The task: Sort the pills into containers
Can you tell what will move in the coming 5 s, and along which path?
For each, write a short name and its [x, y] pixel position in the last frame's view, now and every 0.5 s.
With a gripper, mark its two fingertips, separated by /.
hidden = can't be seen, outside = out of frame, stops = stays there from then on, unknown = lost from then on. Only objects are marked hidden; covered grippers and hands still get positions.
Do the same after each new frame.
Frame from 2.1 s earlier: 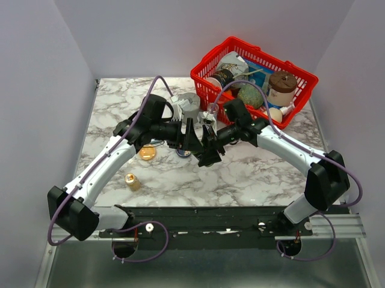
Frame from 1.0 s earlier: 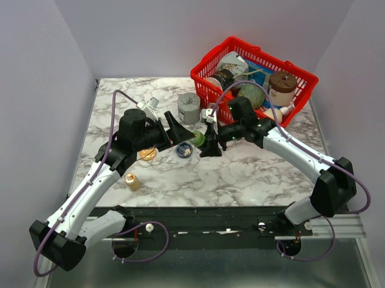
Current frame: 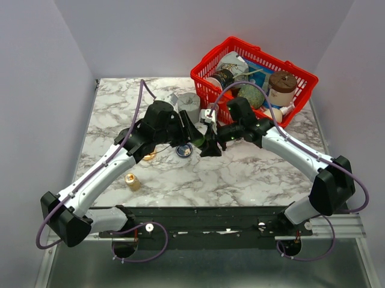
green pill bottle: [202, 143] [203, 144] [202, 149] [201, 153] [201, 150] [202, 142] [204, 139] [204, 139] [205, 139] [205, 142] [206, 151]
robot's left gripper: [191, 139]/[202, 135] [193, 139]/[203, 138] [194, 143]/[201, 144] [189, 142]/[198, 146] [178, 136]/[191, 140] [171, 135]/[183, 131] [181, 133]/[195, 124] [185, 132]/[201, 122] [193, 136]/[206, 129] [196, 136]/[207, 134] [197, 143]/[204, 147]
robot's right gripper: [201, 155]/[201, 144] [201, 156]/[202, 145] [200, 162]/[199, 153] [198, 164]/[194, 156] [197, 163]/[194, 155] [201, 153]/[201, 141] [203, 149]/[204, 137] [203, 149]/[205, 137] [203, 149]/[205, 137] [203, 152]/[204, 140] [203, 163]/[200, 153]

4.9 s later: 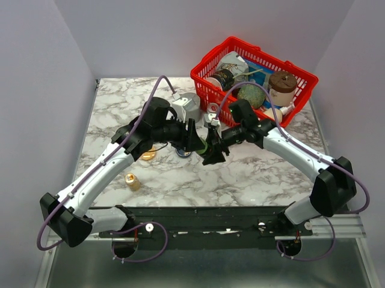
green pill bottle: [206, 151] [205, 151] [205, 149] [206, 141] [206, 141] [206, 141] [205, 145] [204, 151] [203, 152] [203, 149] [205, 139]
robot's left gripper: [197, 143]/[205, 146] [193, 141]/[206, 149] [182, 136]/[198, 141] [183, 139]/[198, 132] [189, 136]/[205, 127] [191, 137]/[207, 130] [196, 136]/[206, 132] [195, 142]/[203, 144] [191, 139]/[202, 144] [179, 134]/[194, 136] [187, 140]/[200, 133]
robot's right gripper: [203, 163]/[201, 152] [202, 163]/[199, 154] [202, 161]/[200, 151] [204, 153]/[204, 141] [204, 152]/[205, 140] [204, 152]/[205, 140] [204, 153]/[204, 141] [201, 164]/[199, 155] [200, 163]/[196, 155] [200, 161]/[198, 151] [203, 151]/[203, 139]

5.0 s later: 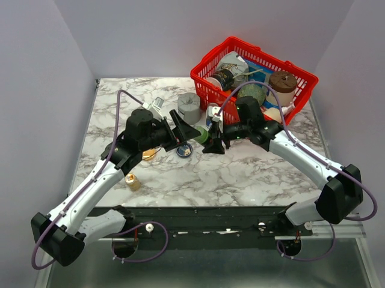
green pill bottle: [205, 139] [205, 139] [206, 143] [205, 151] [204, 149] [203, 147] [204, 144] [205, 141] [203, 154] [201, 152] [202, 146]
robot's left gripper: [187, 140]/[200, 133] [193, 135]/[204, 129] [197, 136]/[206, 133] [197, 141]/[203, 145] [189, 136]/[199, 143] [179, 135]/[191, 134] [192, 136]/[205, 133] [195, 136]/[203, 134] [194, 148]/[199, 152] [182, 134]/[195, 147] [183, 140]/[197, 138]
robot's right gripper: [203, 151]/[203, 139] [203, 149]/[204, 138] [204, 152]/[205, 141] [201, 164]/[198, 157] [200, 162]/[196, 154] [201, 152]/[201, 140] [201, 148]/[203, 136] [201, 150]/[203, 137] [200, 167]/[197, 157] [197, 168]/[193, 160] [200, 157]/[199, 145]

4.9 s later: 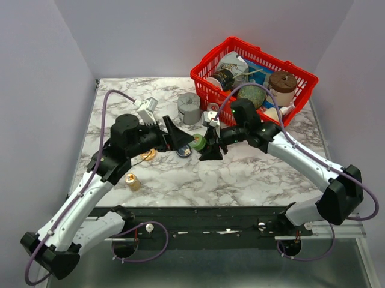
green pill bottle: [202, 146] [203, 144] [203, 145] [204, 146] [205, 156] [202, 157] [201, 149] [202, 146] [202, 147] [202, 150] [202, 152]
robot's left gripper: [179, 138]/[193, 137] [191, 137]/[206, 133] [191, 137]/[203, 135] [194, 140]/[203, 141] [198, 147]/[202, 157] [197, 140]/[202, 161] [181, 137]/[195, 146] [189, 141]/[203, 135] [191, 140]/[201, 137] [199, 141]/[205, 149] [198, 141]/[202, 152]
robot's right gripper: [200, 158]/[199, 146] [201, 155]/[200, 143] [200, 155]/[200, 143] [201, 157]/[201, 145] [201, 169]/[198, 158] [199, 171]/[194, 162] [198, 162]/[196, 150] [198, 157]/[198, 145] [198, 156]/[198, 145] [198, 162]/[197, 151] [198, 163]/[196, 151]

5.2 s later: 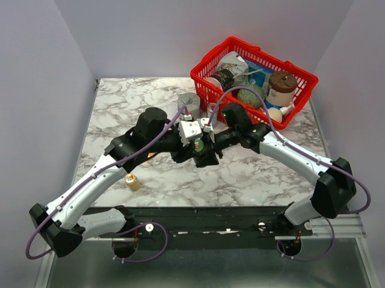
robot's left gripper: [195, 142]/[199, 154] [189, 146]/[193, 157] [174, 146]/[185, 166] [183, 139]/[199, 144] [186, 143]/[202, 143] [193, 145]/[200, 148] [193, 146]/[197, 156] [176, 133]/[188, 148] [186, 141]/[199, 146] [193, 145]/[200, 148] [193, 146]/[197, 156]

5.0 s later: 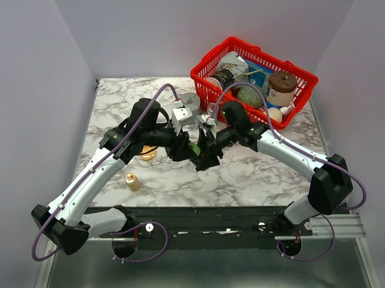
green pill bottle: [199, 156] [200, 154] [199, 153] [198, 153] [191, 154] [161, 148] [121, 138] [109, 140] stops
robot's left gripper: [193, 146]/[197, 156] [181, 135]/[194, 147] [184, 145]/[199, 146] [191, 146]/[200, 147] [184, 146]/[193, 148] [155, 140]/[166, 140] [104, 133]/[115, 129] [97, 135]/[106, 130] [92, 133]/[107, 123] [87, 128]/[105, 116] [127, 124]/[142, 120]
robot's right gripper: [196, 168]/[192, 158] [197, 166]/[193, 157] [196, 165]/[193, 156] [196, 165]/[193, 156] [196, 167]/[192, 152] [201, 157]/[200, 140] [202, 155]/[201, 138] stops

